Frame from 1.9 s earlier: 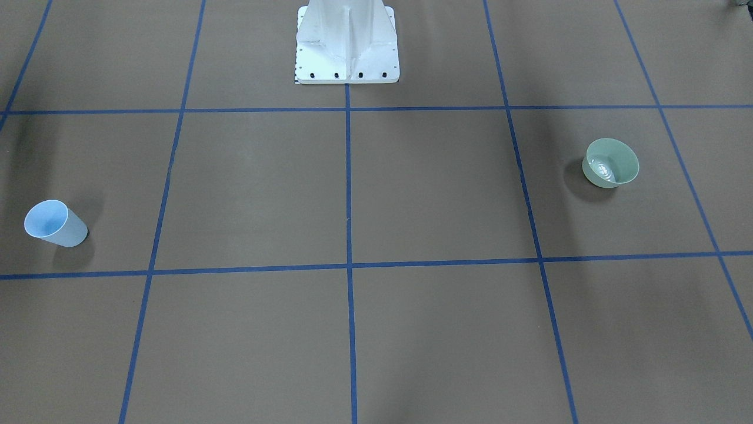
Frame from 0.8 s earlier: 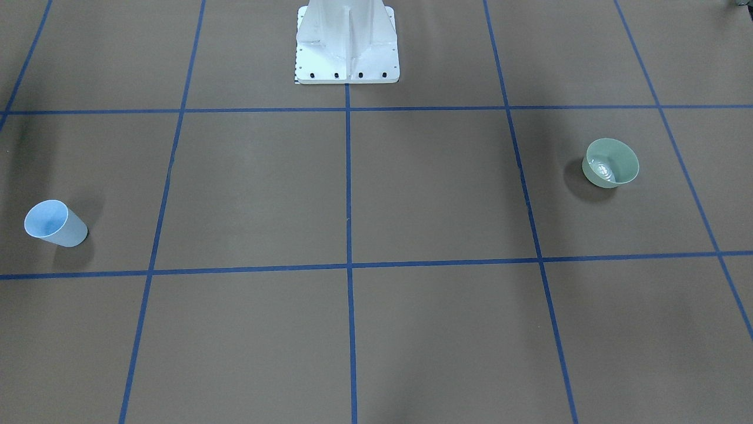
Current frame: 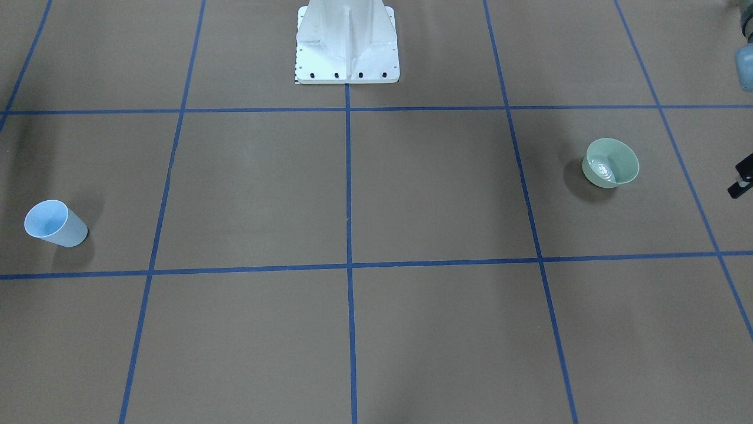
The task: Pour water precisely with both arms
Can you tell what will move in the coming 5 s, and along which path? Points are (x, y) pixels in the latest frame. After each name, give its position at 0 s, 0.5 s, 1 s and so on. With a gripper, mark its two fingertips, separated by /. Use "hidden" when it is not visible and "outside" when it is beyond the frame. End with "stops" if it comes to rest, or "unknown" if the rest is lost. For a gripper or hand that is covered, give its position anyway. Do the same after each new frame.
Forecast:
pale green bowl: (611, 163) (611, 163) (610, 163) (595, 165) (580, 166) (565, 169) (476, 183) (390, 197) (363, 201) (340, 205) (340, 205)
robot's left gripper: outside/(734, 195) (697, 194)/(658, 188) (662, 173)/(626, 167) (641, 168)/(618, 164) (621, 164)/(621, 164) (592, 172)/(591, 172) (519, 183)/(519, 183) (416, 196)/(416, 196) (369, 198)/(368, 198) (369, 201)/(364, 201) (382, 200)/(355, 199)

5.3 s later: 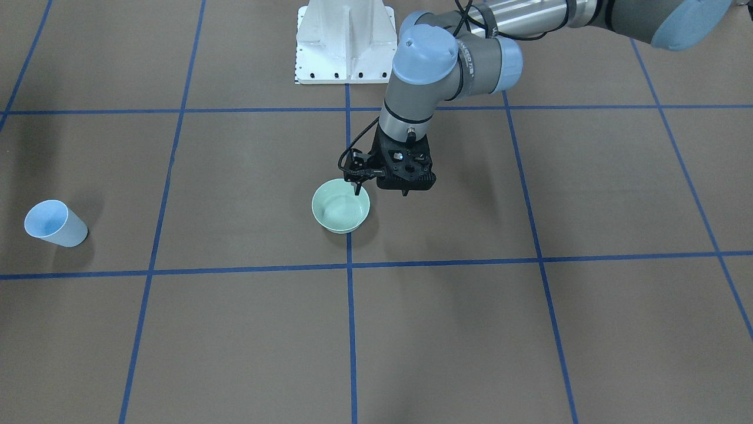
robot's left gripper: (401, 192)/(358, 190) (470, 173)/(422, 167) (603, 173)/(552, 162) (726, 171)/(671, 157) outside/(718, 156) stops
robot's right gripper: outside outside (12, 170)/outside (58, 178)/(8, 164) (95, 194)/(49, 173) (100, 212)/(62, 186) (93, 223)/(60, 196) (85, 230)/(56, 201) (74, 235)/(47, 205) (54, 242)/(29, 212) (36, 247)/(16, 222)

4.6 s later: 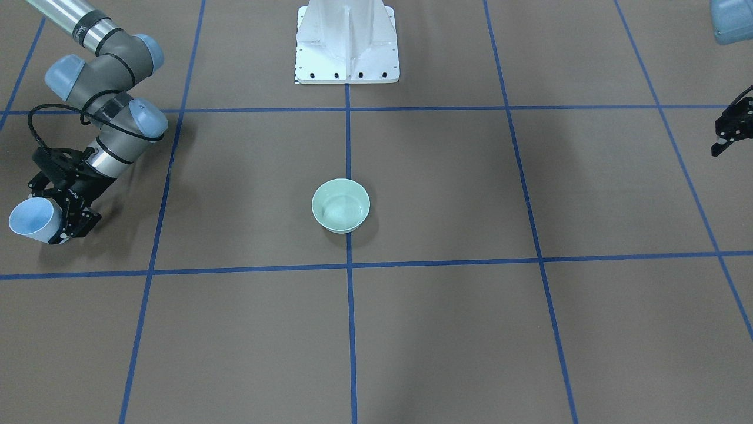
light blue cup: (41, 220) (46, 224) (51, 228) (56, 232) (104, 231) (143, 218) (179, 203) (213, 191) (239, 188) (263, 183) (285, 179)
robot's right gripper: (50, 243)/(26, 213) (34, 248)/(14, 223) (30, 253)/(9, 228) (62, 255)/(36, 236) (116, 254)/(84, 244) (164, 238)/(128, 241) (205, 212)/(170, 226) (238, 195)/(208, 216) (260, 189)/(236, 213) (283, 186)/(259, 210) (304, 179)/(281, 202)

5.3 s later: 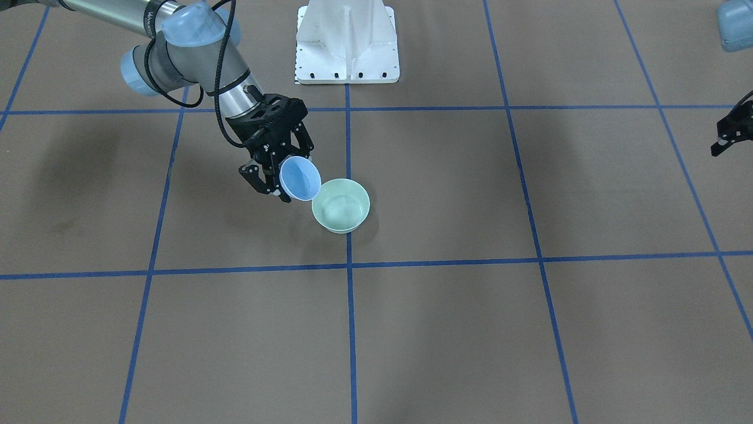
light blue cup: (296, 178) (302, 176) (308, 174) (312, 171) (315, 167) (318, 164) (321, 161) (320, 165) (316, 173) (312, 180) (286, 193)
robot's right gripper: (312, 178)/(290, 201) (319, 178)/(298, 201) (320, 174)/(299, 196) (319, 168)/(299, 190) (323, 163)/(303, 184) (323, 161)/(304, 182) (325, 158)/(306, 180) (332, 161)/(313, 184) (343, 166)/(318, 189) (341, 182)/(306, 199) (323, 202)/(283, 210)

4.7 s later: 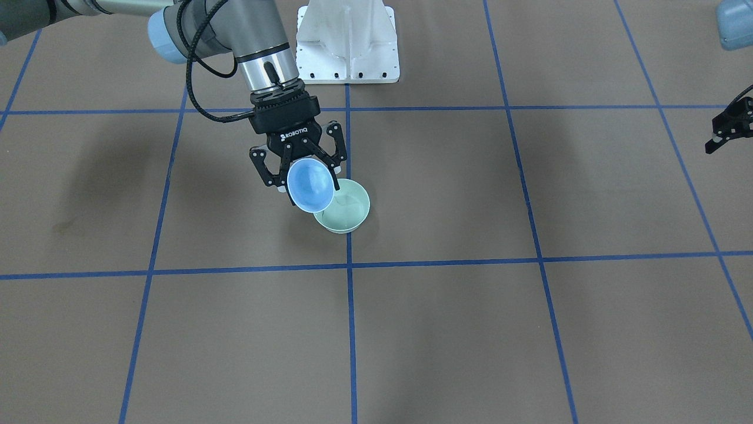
light blue cup: (311, 184) (267, 200) (205, 210) (141, 220) (76, 229) (65, 233) (66, 235) (73, 233) stops
robot's right gripper: (336, 191)/(298, 204) (298, 214)/(257, 218) (208, 237)/(168, 232) (119, 243)/(84, 232) (80, 252)/(48, 237) (70, 257)/(39, 242) (80, 256)/(40, 236) (100, 247)/(60, 229) (96, 229)/(56, 212) (113, 214)/(72, 200) (147, 193)/(104, 183)

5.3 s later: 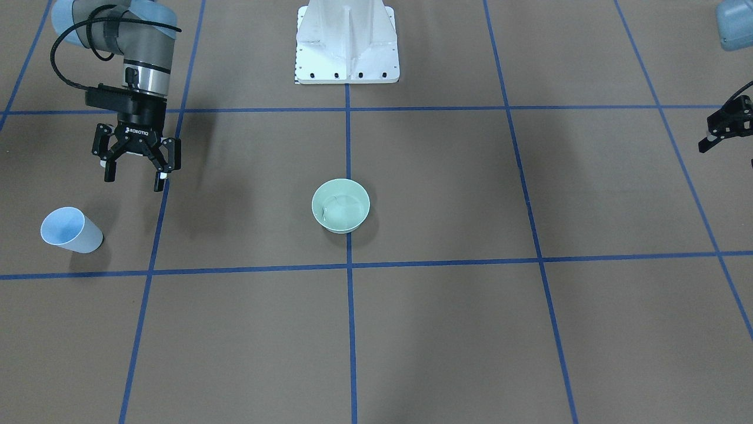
pale green bowl: (340, 205) (340, 205) (340, 205) (340, 205) (340, 205) (340, 205) (339, 207) (338, 209) (354, 217) (405, 216) (502, 201)
robot's left gripper: (751, 166)/(702, 149) (738, 169)/(688, 157) (638, 182)/(589, 174) (534, 193)/(485, 190) (456, 197)/(409, 197) (415, 205)/(372, 205) (387, 209)/(349, 210) (369, 207)/(358, 207) (367, 211)/(366, 211) (429, 218)/(428, 218) (534, 206)/(533, 206)
robot's right gripper: (156, 193)/(111, 184) (131, 218)/(78, 210) (28, 240)/outside outside outside outside stops

